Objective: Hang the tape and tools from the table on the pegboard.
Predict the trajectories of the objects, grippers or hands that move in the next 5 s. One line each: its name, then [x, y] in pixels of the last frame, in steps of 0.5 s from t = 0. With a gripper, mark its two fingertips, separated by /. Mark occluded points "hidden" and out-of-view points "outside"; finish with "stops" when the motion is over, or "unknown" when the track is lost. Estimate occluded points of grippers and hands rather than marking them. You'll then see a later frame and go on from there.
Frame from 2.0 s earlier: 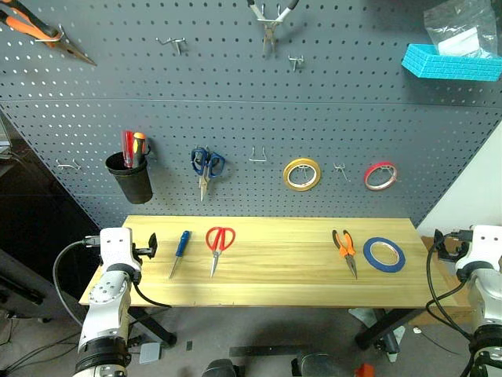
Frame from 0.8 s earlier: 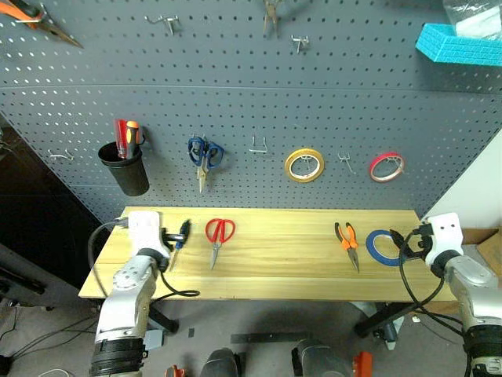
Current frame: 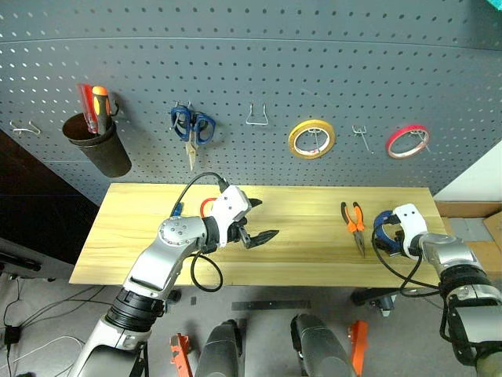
blue tape roll: [395, 231] [401, 228] [409, 225] [382, 155] [370, 146] [352, 141] [349, 142] [345, 143] [343, 142] [344, 142] [348, 142]
orange and black pliers: [355, 227] [355, 226] [355, 225] [349, 223] [351, 223] [346, 221] [346, 221] [346, 221] [341, 218] [306, 189] [276, 124]
blue-handled screwdriver: [173, 226] [172, 225] [172, 225] [165, 226] stops
left gripper: [263, 202]/[279, 231] [267, 199]/[283, 230] [271, 194]/[288, 227] [271, 179]/[289, 212] [267, 173]/[287, 205] [246, 191]/[259, 223] [247, 196]/[258, 228] [249, 197]/[260, 230] [235, 195]/[251, 224] [208, 180]/[233, 204] [184, 166]/[214, 185]
right gripper: [374, 240]/[403, 227] [383, 236]/[404, 226] [395, 232]/[406, 226] [353, 177]/[368, 170] [347, 166]/[365, 158] [340, 225]/[384, 218] [342, 218]/[376, 216] [341, 222]/[359, 221] [337, 222]/[349, 221] [303, 198]/[315, 196] [272, 140]/[286, 136]

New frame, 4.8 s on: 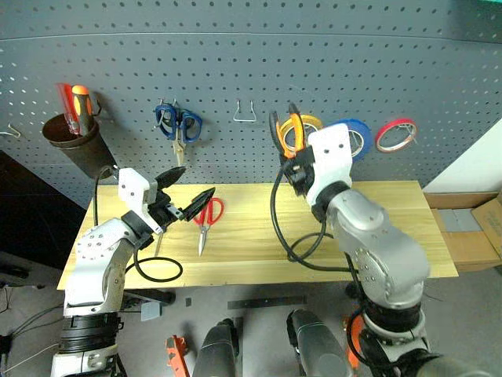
blue tape roll: [346, 141] [351, 143] [356, 145] [358, 147] [359, 146] [363, 147] [362, 148] [358, 148] stops
orange and black pliers: [292, 147] [253, 90] [242, 62] [243, 55] [246, 72] [257, 95] [263, 103] [262, 104] [260, 104] stops
red-handled scissors: [206, 222] [208, 221] [212, 219] [214, 219] [213, 219] [215, 218] [216, 218] [216, 218] [215, 218] stops
blue-handled screwdriver: [162, 228] [165, 227] [169, 224] [170, 223] [170, 223] [172, 222] [173, 222] [173, 222] stops
left gripper: [186, 167]/[215, 187] [182, 164]/[213, 183] [183, 159]/[215, 178] [187, 155]/[219, 175] [191, 153]/[222, 174] [190, 154]/[223, 175] [194, 172]/[225, 191] [193, 213]/[223, 225] [196, 229]/[223, 235] [205, 225]/[219, 228] [205, 224]/[213, 226]
right gripper: [287, 161]/[300, 157] [250, 108]/[264, 104] [240, 82]/[254, 78] [240, 77]/[254, 73] [244, 94]/[257, 90] [240, 106]/[276, 104] [246, 139]/[291, 135] [250, 206]/[285, 191] [245, 241]/[276, 219] [245, 241]/[275, 217] [253, 234]/[277, 205]

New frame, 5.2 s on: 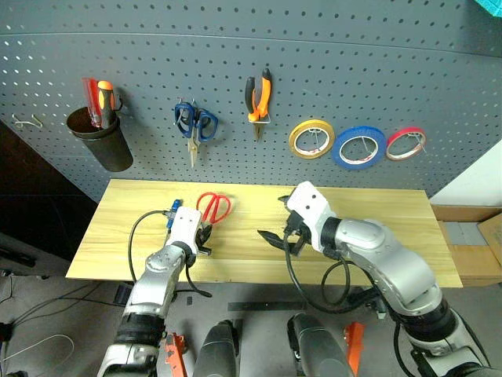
red-handled scissors: [209, 218] [206, 182] [188, 137] [191, 138] [189, 148] [191, 143] [195, 134] [192, 134] [185, 134] [186, 134] [190, 136]
blue-handled screwdriver: [170, 224] [170, 224] [171, 224] [173, 223] [173, 223] [173, 223] [173, 223] [170, 223] [166, 225] [149, 221] [119, 169]
left gripper: [204, 223]/[212, 225] [195, 189]/[206, 196] [175, 148]/[192, 157] [177, 148]/[193, 156] [178, 156]/[192, 163] [162, 185]/[186, 189] [143, 218]/[178, 219] [152, 222]/[179, 223] [161, 223]/[172, 224] [146, 213]/[156, 213] [113, 158]/[125, 158]
right gripper: [257, 230]/[278, 199] [264, 200]/[289, 158] [268, 192]/[292, 151] [265, 190]/[288, 147] [259, 186]/[282, 141] [253, 195]/[279, 159] [245, 205]/[274, 181] [224, 210]/[253, 185] [223, 210]/[252, 185] [223, 206]/[251, 175] [217, 194]/[240, 155]

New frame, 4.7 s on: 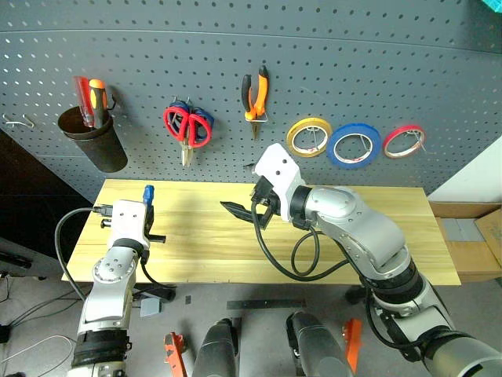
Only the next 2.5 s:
blue tape roll: [354, 145] [354, 151] [355, 156] [349, 154] [344, 155] [337, 162]
orange and black pliers: [255, 102] [258, 108] [260, 114] [254, 114] [249, 115] [246, 127]
red-handled scissors: [187, 134] [192, 137] [197, 141] [190, 142] [187, 143] [188, 154]
blue-handled screwdriver: [144, 215] [102, 138] [60, 61] [87, 106] [89, 136] [92, 153]
left gripper: [142, 204]/[152, 204] [94, 126]/[107, 127] [45, 49]/[62, 50] [69, 78]/[95, 80] [80, 98]/[128, 101] [153, 154]/[192, 164]
right gripper: [220, 202]/[243, 166] [215, 188]/[238, 148] [211, 175]/[233, 131] [212, 176]/[234, 132] [226, 166]/[250, 123] [275, 204]/[304, 179]

